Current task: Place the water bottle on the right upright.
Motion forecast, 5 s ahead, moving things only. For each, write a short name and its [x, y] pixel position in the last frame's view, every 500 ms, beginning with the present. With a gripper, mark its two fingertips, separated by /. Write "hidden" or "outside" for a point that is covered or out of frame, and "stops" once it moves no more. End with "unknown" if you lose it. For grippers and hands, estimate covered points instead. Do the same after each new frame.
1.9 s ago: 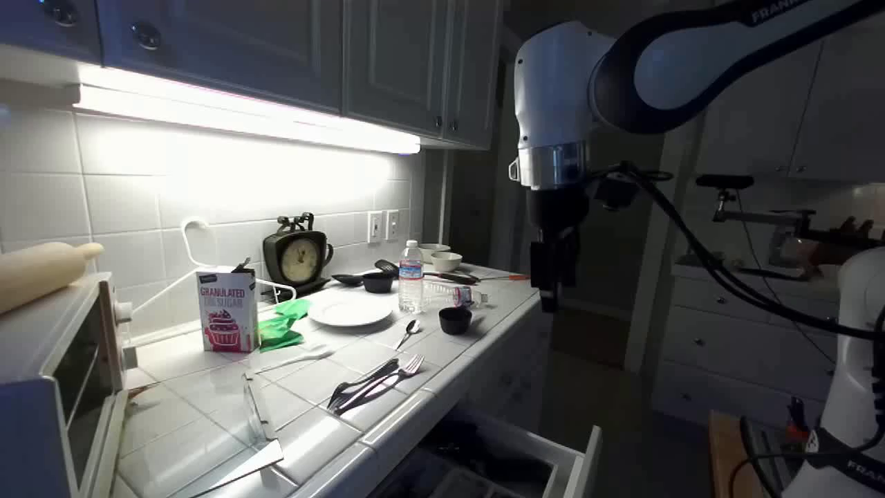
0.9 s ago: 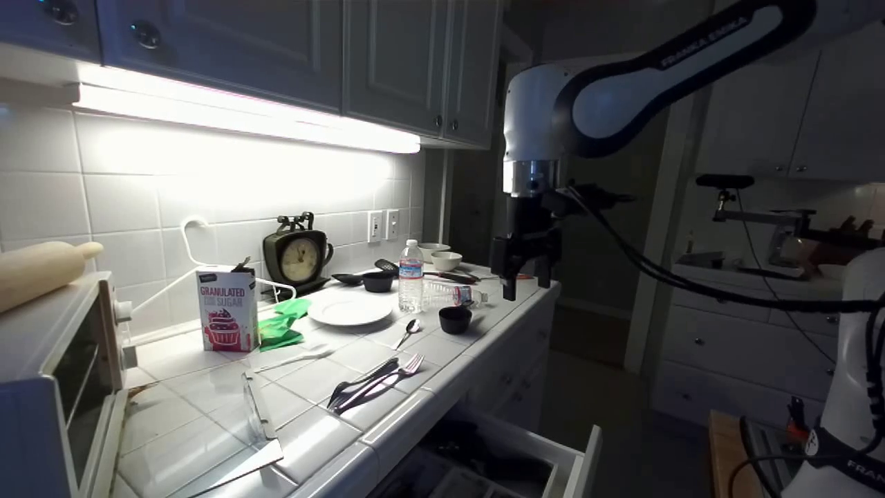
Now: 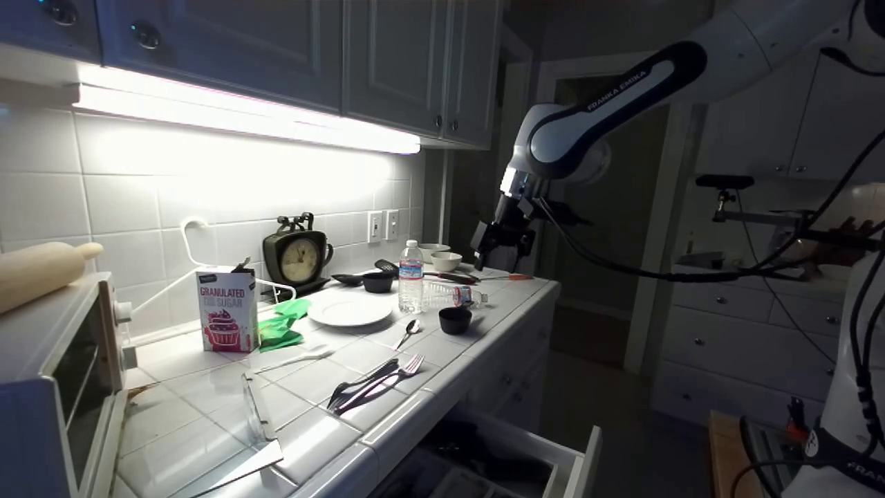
gripper: [508, 271]/[479, 270] [507, 274]/[478, 273] [520, 279]/[491, 280] [516, 270]/[491, 273] [504, 271]/[488, 278] [502, 272]/[488, 280] [503, 272]/[495, 282] [497, 275]/[495, 289] [489, 280]/[488, 295] [490, 285]/[488, 300] [487, 295]/[486, 305]

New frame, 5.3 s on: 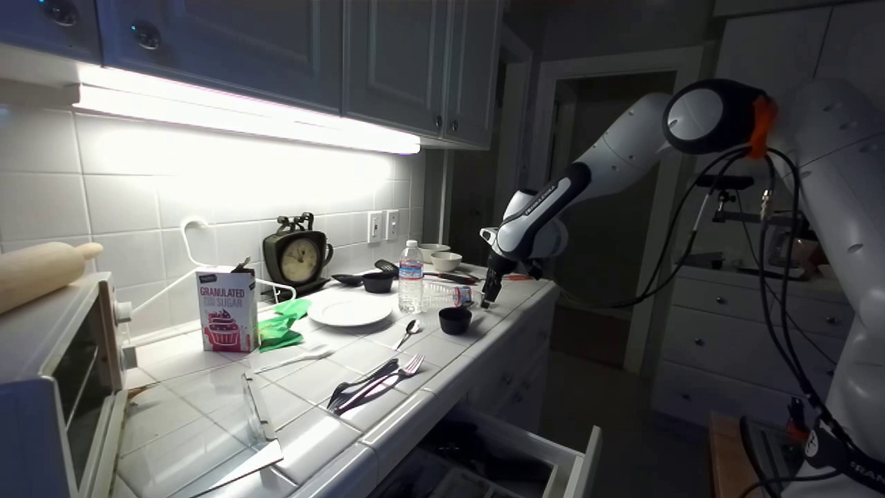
clear plastic water bottle: [451, 295] [447, 293] [460, 285] [478, 277] [494, 275] [500, 275] [501, 271] [498, 268] [495, 269] stops
gripper: [485, 292]/[484, 306] [482, 298]/[481, 304] [490, 288]/[490, 294] [512, 269]/[514, 275] [524, 254]/[528, 260] [522, 248]/[529, 252] [514, 236]/[523, 239] [503, 235]/[512, 237] [495, 233]/[504, 235] [492, 238]/[502, 240] [491, 240]/[501, 241]

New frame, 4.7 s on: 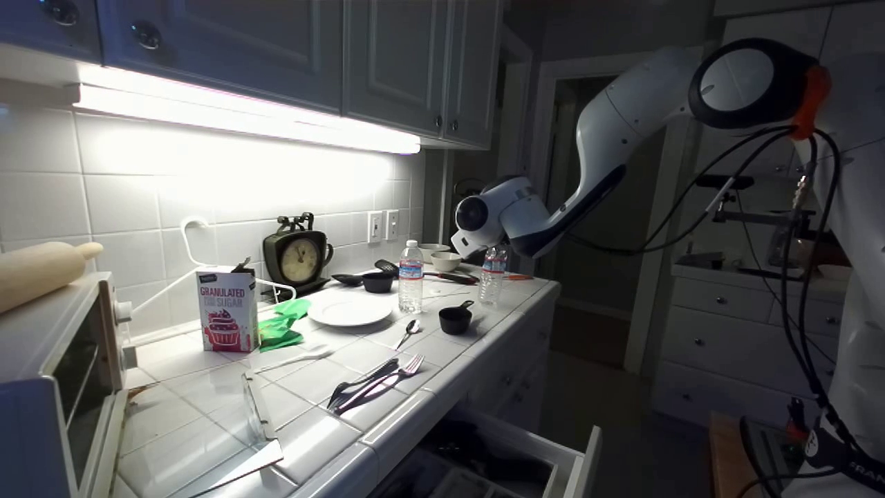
clear plastic water bottle: [492, 274] [491, 275] [487, 276] [483, 277] [451, 293] [443, 300] stops
gripper: [492, 240]/[502, 241] [491, 240]/[500, 241] [483, 239]/[505, 242] [478, 237]/[507, 243] [478, 236]/[507, 242] [478, 235]/[507, 242] [464, 251]/[493, 262] [450, 269]/[478, 281] [447, 282]/[474, 294] [439, 285]/[467, 300] [434, 288]/[460, 304]

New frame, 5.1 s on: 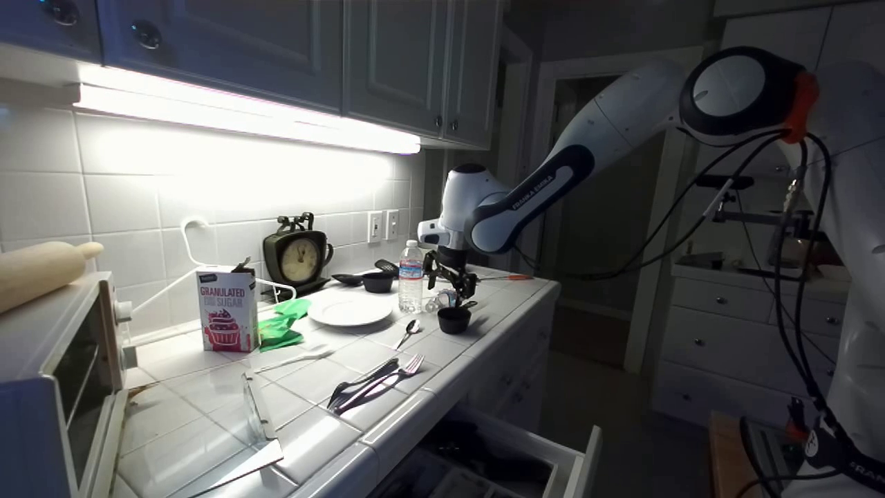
gripper: [432, 288]/[457, 305] [427, 285]/[451, 302] [424, 286]/[447, 303] [421, 288]/[443, 304] [420, 291]/[442, 307] [419, 295]/[440, 310] [423, 302]/[434, 310] [427, 303]/[427, 303] [422, 297]/[427, 301] [418, 291]/[433, 305] [419, 294]/[438, 310]

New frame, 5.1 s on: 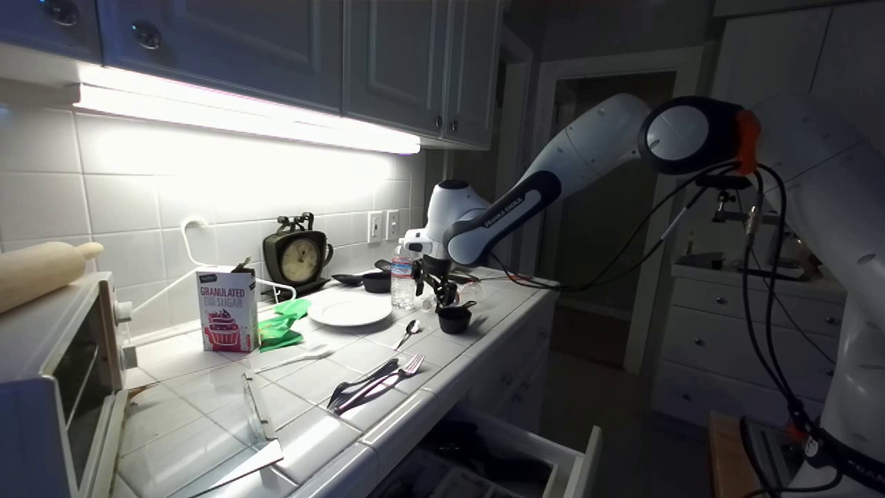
clear plastic water bottle: [447, 299] [448, 299] [447, 298] [441, 294] [434, 288] [434, 284] [437, 285] [438, 281] [436, 277] stops
gripper: [420, 294]/[438, 310] [427, 302]/[435, 309] [426, 300]/[432, 307] [418, 291]/[423, 298] [411, 280]/[415, 286] [408, 268]/[411, 274] [410, 265]/[414, 271] [412, 263]/[416, 268] [408, 254]/[412, 259] [410, 245]/[413, 250] [411, 246]/[416, 250]

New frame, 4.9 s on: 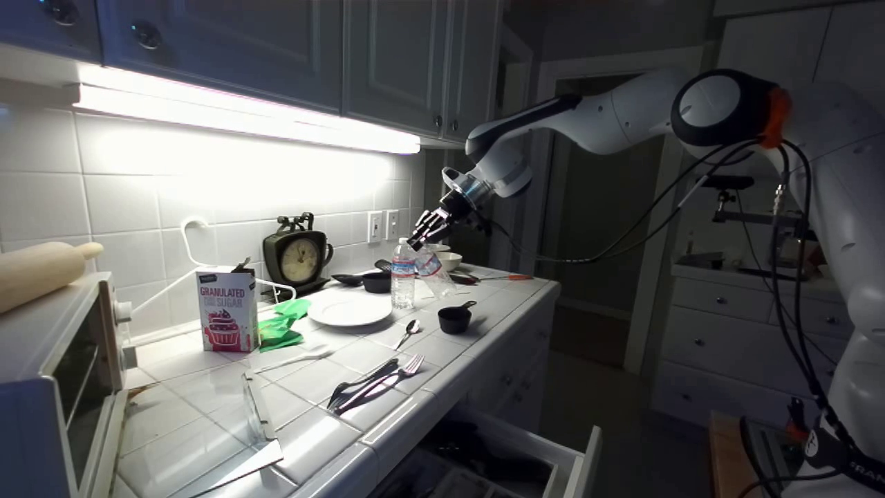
gripper: [411, 246]/[415, 250] [413, 245]/[418, 249] [419, 244]/[425, 248] [421, 244]/[427, 247] stops

